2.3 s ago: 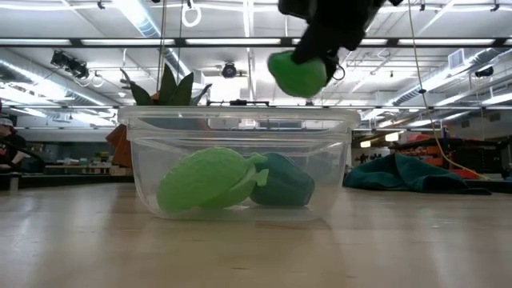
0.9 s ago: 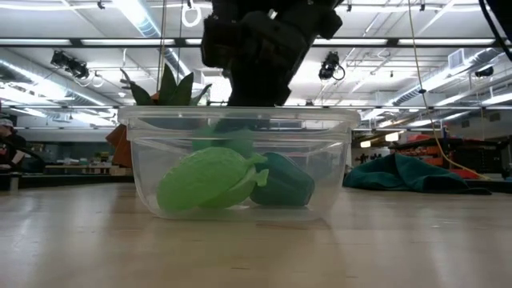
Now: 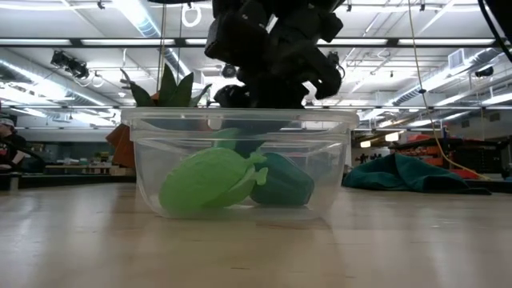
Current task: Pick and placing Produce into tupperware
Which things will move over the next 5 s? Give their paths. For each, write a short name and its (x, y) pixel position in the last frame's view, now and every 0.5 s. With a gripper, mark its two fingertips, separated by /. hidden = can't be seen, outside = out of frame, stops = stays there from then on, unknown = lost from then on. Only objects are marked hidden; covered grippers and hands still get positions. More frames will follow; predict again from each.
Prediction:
light green toy vegetable: (221, 162) (219, 170) (218, 178) (217, 184) stops
robot's right gripper: (235, 153)/(222, 154) (237, 157)/(218, 152) (241, 158)/(217, 152) (239, 139)/(218, 132) (278, 60)/(268, 64) (306, 105)/(301, 107) (294, 148)/(290, 147) (286, 159)/(282, 156) (288, 178)/(285, 174) (287, 184)/(284, 180) (287, 182)/(285, 180)

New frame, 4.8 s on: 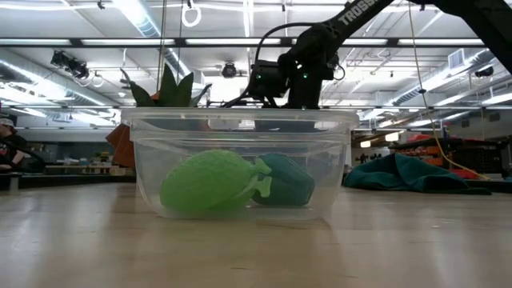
red toy tomato: hidden hidden (290, 100) (294, 77) (285, 59) (272, 74) (266, 114) (258, 139) (239, 170) stops
robot's right gripper: (287, 183)/(285, 180) (290, 171)/(287, 169) (285, 111)/(282, 116) (299, 71)/(287, 88) (280, 55)/(270, 77) (264, 62)/(255, 85) (261, 119)/(252, 135) (258, 132)/(250, 146) (261, 121)/(251, 140) (278, 55)/(272, 72) (309, 52)/(305, 67)

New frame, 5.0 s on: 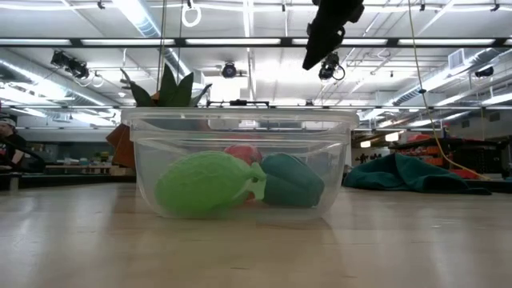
robot's left gripper: outside (229, 17)/(235, 10) (265, 40)/(270, 34) (266, 70)/(270, 66) (258, 97)/(261, 94) (264, 102)/(266, 101) (242, 139)/(245, 139) (239, 148)/(244, 150) (232, 165)/(237, 168) (219, 181)/(223, 184) (230, 183)/(236, 187)
robot's right gripper: (307, 52)/(304, 67) (344, 23)/(340, 43) outside/(356, 21) (358, 3)/(355, 25) (349, 5)/(349, 28) (345, 4)/(348, 28) (344, 4)/(347, 27) (341, 2)/(345, 26) (340, 1)/(344, 25) stops

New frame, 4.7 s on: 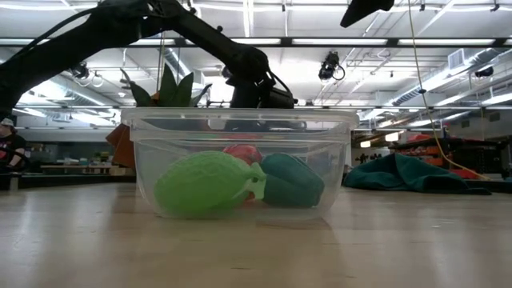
purple toy eggplant: hidden hidden hidden hidden (252, 134) (256, 122) (264, 104) (274, 95) (274, 110) (272, 138) (278, 162)
robot's left gripper: (222, 182)/(226, 185) (235, 184)/(244, 188) (237, 184)/(244, 187) (237, 183)/(241, 184) (247, 148)/(251, 148) (255, 129)/(257, 125) (262, 118)/(268, 111) (273, 107)/(284, 96) (261, 134)/(271, 126) (265, 143)/(277, 135) (267, 125)/(279, 114)
robot's right gripper: outside/(342, 24) outside/(342, 24) outside/(342, 24) (337, 0)/(341, 24) (355, 6)/(357, 28) outside/(393, 9) outside/(395, 10) outside/(395, 10) outside/(400, 5) outside/(403, 3) outside/(403, 3)

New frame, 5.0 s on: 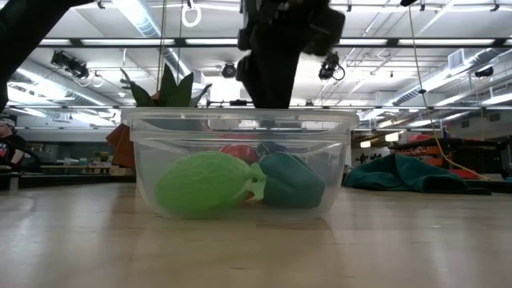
robot's left gripper: (267, 125)/(279, 114) (294, 43)/(303, 29) (306, 61)/(311, 54) (238, 49)/(239, 46) (193, 42)/(193, 42) (163, 45)/(163, 44) (149, 45)/(149, 44) (137, 27)/(136, 26) (126, 24)/(126, 23) (132, 43)/(132, 43) (128, 55)/(128, 55)
robot's right gripper: outside/(403, 3) outside/(404, 4) outside outside outside/(390, 3) outside/(363, 15) (342, 2)/(360, 20) stops

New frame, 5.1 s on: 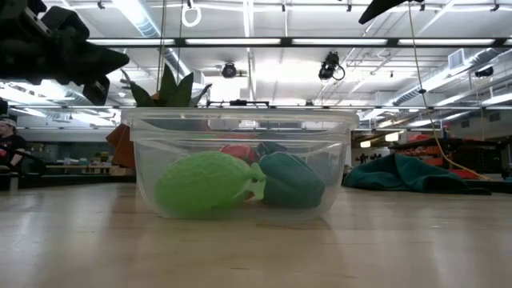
robot's right gripper: (339, 1)/(358, 20) outside outside (411, 3)/(411, 3) (418, 23)/(418, 23) (425, 35)/(425, 35) (412, 49)/(412, 49) (404, 56)/(404, 56) (407, 52)/(407, 52) (404, 46)/(404, 46) (401, 48)/(401, 48)

